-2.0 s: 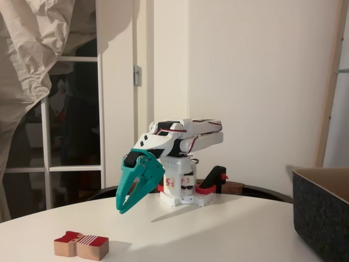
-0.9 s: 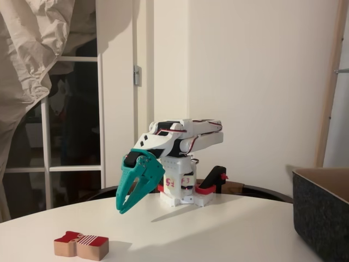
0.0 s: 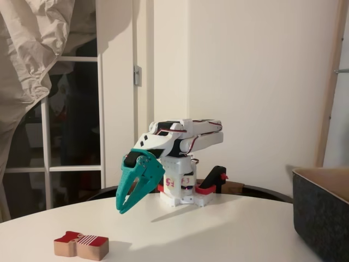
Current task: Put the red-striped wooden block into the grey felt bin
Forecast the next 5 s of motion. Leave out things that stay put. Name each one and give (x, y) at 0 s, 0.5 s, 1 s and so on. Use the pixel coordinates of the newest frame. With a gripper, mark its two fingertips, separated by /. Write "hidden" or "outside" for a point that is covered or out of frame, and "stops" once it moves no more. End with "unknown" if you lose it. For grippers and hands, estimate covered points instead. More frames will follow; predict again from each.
gripper: (98, 183)/(98, 183) (98, 183)/(98, 183) (98, 183)/(98, 183) (95, 175)/(94, 173) (97, 106)/(95, 103) (86, 43)/(81, 38) (75, 148)/(61, 138) (86, 191)/(64, 183) (66, 221)/(36, 213) (39, 225)/(10, 215) (33, 243)/(3, 233)

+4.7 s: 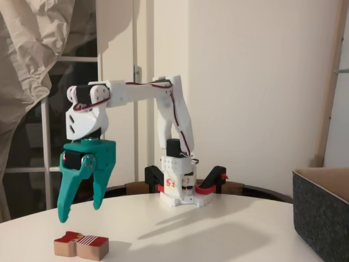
red-striped wooden block: (81, 245) (81, 245) (81, 245) (81, 245) (80, 246) (78, 247) (75, 243) (65, 226) (45, 192) (52, 152) (157, 142)
gripper: (35, 230)/(7, 220) (32, 252)/(3, 242) outside/(4, 253) outside outside outside outside (6, 247)/outside outside outside (128, 104)/(115, 92)

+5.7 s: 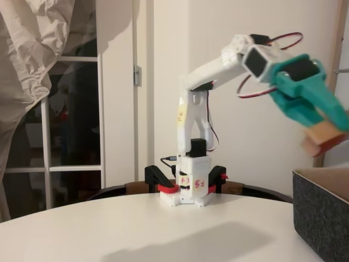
gripper: outside outside outside outside outside (272, 28)/(266, 14) (84, 70)/(82, 68) (96, 139)/(96, 139) (98, 158)/(98, 158) (98, 174)/(98, 174) (101, 181)/(101, 180)

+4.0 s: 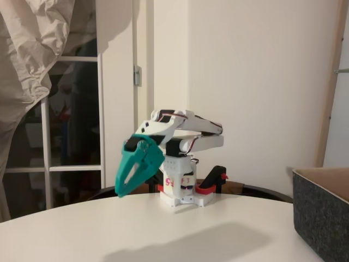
gripper: (98, 160)/(98, 160) (98, 175)/(98, 175) (101, 181)/(101, 181) stops

